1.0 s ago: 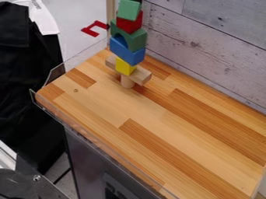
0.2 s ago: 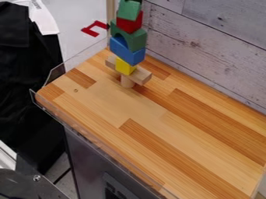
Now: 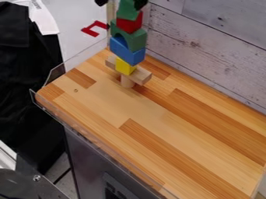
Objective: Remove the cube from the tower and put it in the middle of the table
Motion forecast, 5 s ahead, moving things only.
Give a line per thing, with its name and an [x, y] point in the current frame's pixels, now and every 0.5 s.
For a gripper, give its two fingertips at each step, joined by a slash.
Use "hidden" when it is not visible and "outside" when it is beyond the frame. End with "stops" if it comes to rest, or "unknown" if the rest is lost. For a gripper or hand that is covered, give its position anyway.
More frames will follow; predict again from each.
small green wooden block: [129, 10] [129, 10] [129, 10] [130, 9] [129, 7] hidden [195, 28] [221, 68] [213, 108] [193, 116] [197, 114]
black robot gripper: [100, 5]/[138, 10] [104, 6]/[140, 10] [107, 15]/[142, 19] [114, 18]/[139, 21] [115, 17]/[138, 20] outside [176, 38]/[203, 46] [203, 75]/[228, 86] [198, 112]/[219, 122] [179, 121]/[201, 128] [183, 119]/[204, 126]

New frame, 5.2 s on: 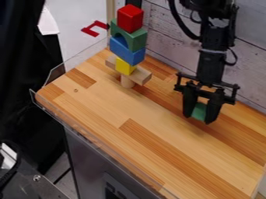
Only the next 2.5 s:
small green wooden block: [201, 112] [200, 116] [197, 122] [196, 126] stops
black robot gripper: [187, 117]/[207, 124] [187, 122]/[208, 128] [181, 125]/[206, 130] [173, 112]/[206, 119] [165, 69]/[201, 76] [161, 32]/[199, 42]

